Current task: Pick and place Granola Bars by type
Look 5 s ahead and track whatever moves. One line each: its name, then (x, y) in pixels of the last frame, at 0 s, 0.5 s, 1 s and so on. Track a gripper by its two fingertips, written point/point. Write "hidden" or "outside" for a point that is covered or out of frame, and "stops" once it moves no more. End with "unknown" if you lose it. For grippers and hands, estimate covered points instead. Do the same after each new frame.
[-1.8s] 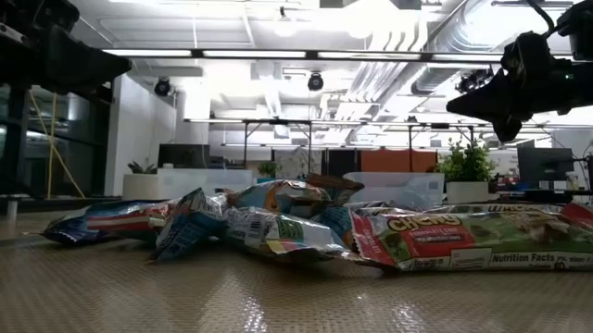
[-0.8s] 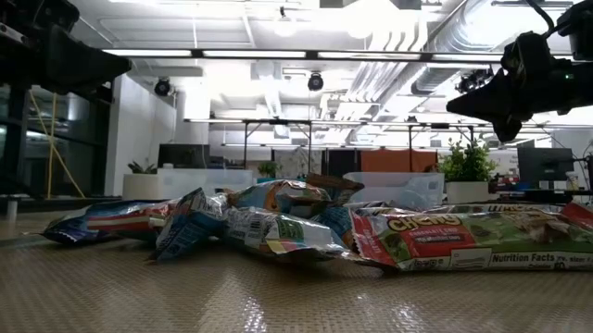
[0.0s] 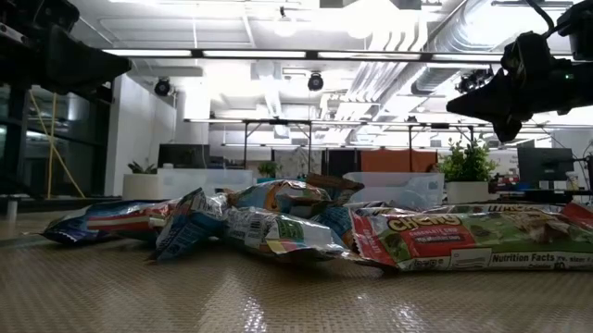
robot's right gripper: (447, 110)/(447, 110) (447, 110)/(447, 110) (446, 107)/(446, 107) (446, 85)/(446, 85) (450, 21)/(450, 21) (433, 20)/(433, 20) (450, 49)/(450, 49) (491, 110)/(491, 110) (485, 128)/(486, 138) (447, 51)/(448, 74) (457, 108)/(462, 118)

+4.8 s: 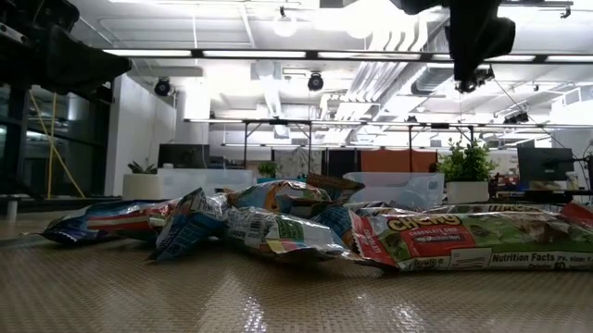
robot's right gripper: (456, 67)/(459, 82) (454, 142)/(460, 148) (480, 179)/(489, 186) (478, 182)/(485, 188) (473, 183)/(482, 188) (501, 228)/(512, 229) (501, 236)/(513, 239) (512, 237)/(519, 240) (516, 237)/(521, 240) (518, 237)/(521, 239) (465, 158)/(469, 163)

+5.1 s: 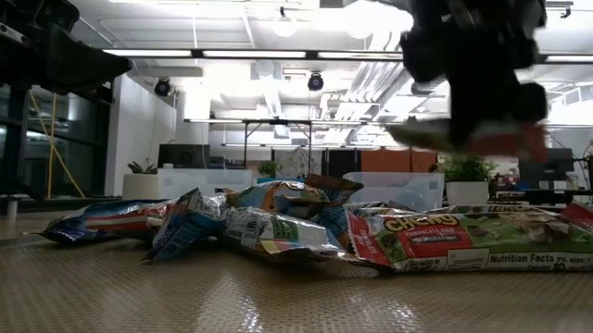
green and red granola bar: (470, 138) (365, 27) (363, 48) (368, 78) (373, 109) (387, 149) (391, 160) (391, 170) (397, 180) (397, 191) (397, 196)
robot's right gripper: (450, 140)/(454, 146) (350, 26)/(353, 33) (351, 50)/(355, 53) (351, 68)/(353, 70) (369, 115)/(371, 116) (389, 157)/(390, 156) (391, 166)/(391, 165) (396, 181)/(395, 180) (398, 184)/(397, 184) (397, 185)/(394, 183) (387, 164)/(386, 163)

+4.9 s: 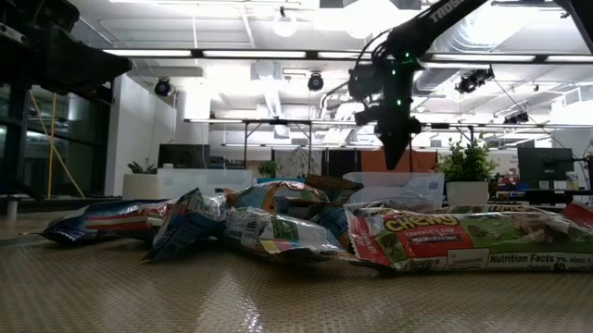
robot's right gripper: (391, 170)/(389, 169) (363, 123)/(366, 129) (359, 73)/(361, 87) (412, 45)/(414, 63) (435, 72)/(441, 85) (453, 130)/(459, 136) (451, 139)/(459, 146) (457, 175)/(474, 179) (459, 216)/(478, 212) (467, 232)/(483, 226) (469, 234)/(482, 229)

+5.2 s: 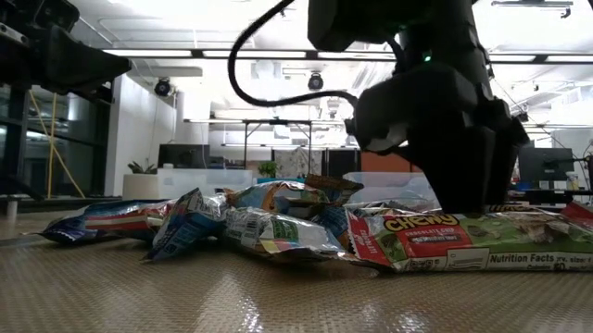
orange and silver granola bar: (480, 219) (481, 218) (482, 215) (476, 193) (422, 139) (320, 88) (308, 103) (306, 112) (305, 118) (306, 135) (308, 152)
robot's right gripper: (482, 256)/(496, 251) (477, 246)/(488, 243) (483, 244)/(488, 243) (476, 217)/(479, 216) (413, 148)/(416, 149) (311, 91)/(314, 93) (311, 114)/(313, 115) (301, 116)/(303, 117) (295, 113)/(296, 113) (282, 129)/(284, 130) (295, 157)/(295, 157)

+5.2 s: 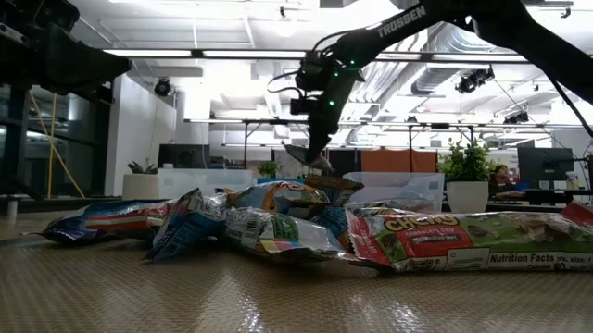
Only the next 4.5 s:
orange and silver granola bar: (309, 157) (313, 168) (311, 173) hidden hidden hidden hidden hidden hidden hidden
robot's right gripper: (308, 163)/(308, 162) (314, 178)/(314, 178) (312, 177)/(312, 177) (311, 177)/(312, 178) (303, 152)/(306, 154) (325, 81)/(328, 97) (426, 107)/(424, 119) (496, 163)/(472, 172) (487, 155)/(443, 168) (570, 208)/(489, 203)

